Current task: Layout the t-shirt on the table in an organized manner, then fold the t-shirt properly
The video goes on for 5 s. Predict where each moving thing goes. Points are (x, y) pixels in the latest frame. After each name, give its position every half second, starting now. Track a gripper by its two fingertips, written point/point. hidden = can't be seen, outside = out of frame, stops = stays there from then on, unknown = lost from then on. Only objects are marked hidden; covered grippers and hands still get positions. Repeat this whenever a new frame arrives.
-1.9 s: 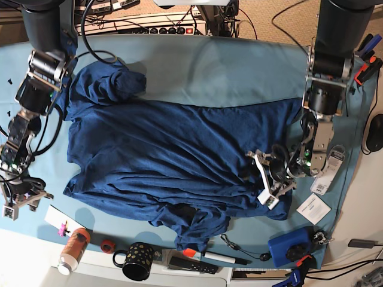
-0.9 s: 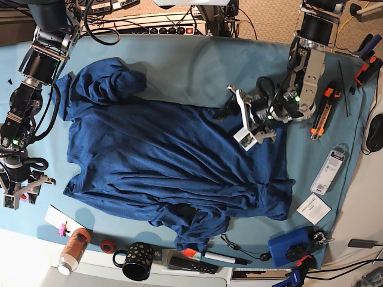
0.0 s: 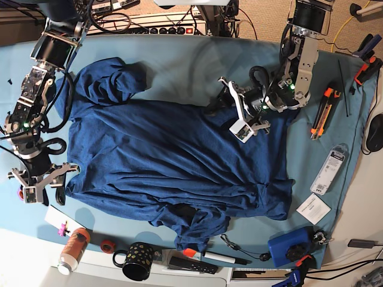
robot's left gripper: (221, 131)/(207, 117) (242, 148)/(226, 136) (271, 151)/(255, 144) (278, 131)/(263, 126) (271, 128)/(256, 121) stops
robot's right gripper: (65, 198)/(51, 199) (77, 162)/(63, 163) (88, 124)/(74, 129) (93, 86)/(80, 91) (82, 74)/(69, 77) (69, 82)/(53, 83) (66, 83)/(66, 83) (61, 69)/(61, 69) (73, 37)/(73, 37) (133, 33)/(133, 33) (165, 43)/(165, 43)

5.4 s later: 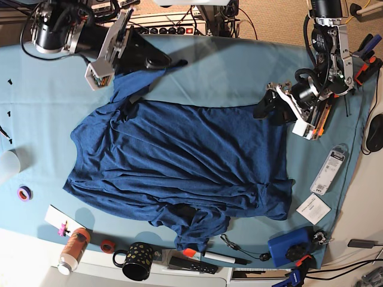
robot's left gripper: (272, 127)/(257, 121) (272, 127)/(257, 121) (272, 127)/(257, 121) (282, 124)/(266, 118) (281, 117)/(265, 110) (280, 114)/(265, 108) (280, 114)/(265, 108) (273, 111)/(258, 104) (248, 101)/(235, 92) (215, 106)/(202, 94) (198, 107)/(185, 94)
robot's right gripper: (168, 57)/(168, 57) (169, 104)/(168, 105) (202, 99)/(201, 99) (198, 99)/(189, 108) (199, 101)/(190, 110) (199, 102)/(190, 110) (193, 106)/(173, 121) (154, 145)/(129, 153) (97, 127)/(76, 129) (90, 104)/(72, 106) (98, 108)/(80, 109)

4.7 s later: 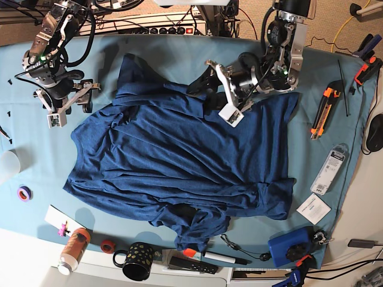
robot's left gripper: (205, 109)/(192, 96) (195, 105)/(182, 91) (194, 104)/(182, 91) (196, 104)/(183, 90) (196, 104)/(183, 90) (184, 98)/(184, 98) (172, 71)/(172, 71) (199, 76)/(198, 75) (260, 128)/(259, 127) (296, 134)/(296, 133) (297, 115)/(296, 114)
robot's right gripper: (92, 104)/(74, 106) (96, 108)/(78, 108) (98, 125)/(83, 117) (111, 122)/(98, 114) (115, 130)/(108, 127) (97, 129)/(97, 129) (78, 132)/(78, 131) (77, 130)/(77, 130) (76, 129)/(75, 129) stops

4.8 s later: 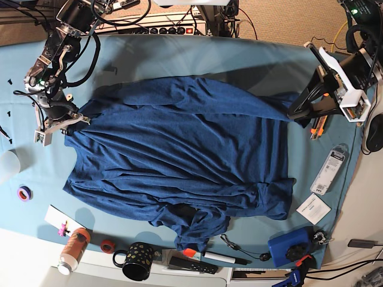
robot's left gripper: (293, 118)/(293, 117) (315, 122)/(314, 121) (313, 93)/(312, 92) (312, 86)/(312, 85) (338, 83)/(337, 83) stops
robot's right gripper: (76, 129)/(75, 128) (78, 121)/(77, 121) (69, 116)/(68, 116) (70, 113)/(69, 113) (74, 102)/(73, 102) (77, 96)/(76, 96) (83, 94)/(75, 93) (93, 108)/(82, 108) (106, 121)/(96, 122) (66, 113)/(57, 113) (82, 83)/(74, 81)

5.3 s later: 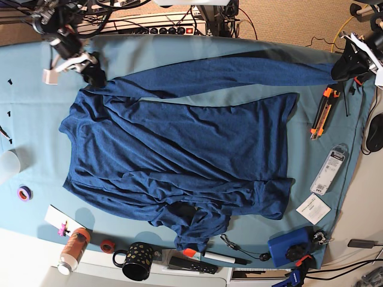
blue long-sleeved t-shirt: (184, 146) (184, 146) (184, 146) (184, 145) (184, 144) (179, 141) (177, 140) (175, 141) (173, 145) (171, 150) (172, 153)
robot's left gripper: (338, 82)/(337, 81) (338, 82)/(337, 82) (339, 83)/(339, 82) (340, 83)/(339, 83) (340, 85)/(339, 85) (340, 86)/(339, 85) (340, 90)/(340, 89) (326, 112)/(326, 111) (279, 123)/(279, 122) (253, 157)/(253, 156) (233, 198)/(233, 197)
robot's right gripper: (109, 82)/(102, 79) (114, 88)/(108, 84) (111, 89)/(110, 89) (112, 76)/(111, 75) (109, 70)/(108, 70) (94, 63)/(93, 63) (85, 61)/(84, 60) (84, 73)/(83, 72) (91, 97)/(91, 96) (84, 114)/(83, 113) (101, 103)/(100, 102)

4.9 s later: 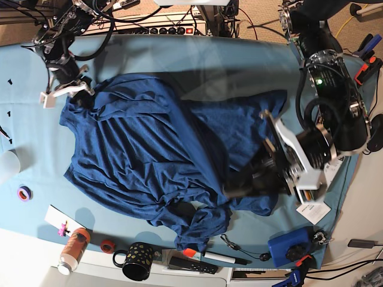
blue long-sleeved t-shirt: (171, 152) (173, 157) (177, 163) (176, 161) (175, 159) stops
robot's left gripper: (231, 192)/(231, 191) (243, 236)/(242, 235) (244, 246)/(244, 245) (249, 197)/(249, 196) (262, 157)/(261, 156) (280, 138)/(280, 138) (298, 153)/(298, 153) (274, 132)/(274, 132) (285, 136)/(271, 130) (284, 137)/(270, 131) (283, 138)/(268, 132)
robot's right gripper: (94, 104)/(93, 103) (104, 106)/(103, 105) (85, 130)/(85, 130) (85, 126)/(84, 125) (86, 123)/(85, 123) (85, 123)/(84, 123) (76, 122)/(75, 121) (80, 120)/(79, 119) (79, 128)/(72, 122) (51, 112)/(47, 105) (80, 117)/(75, 109)

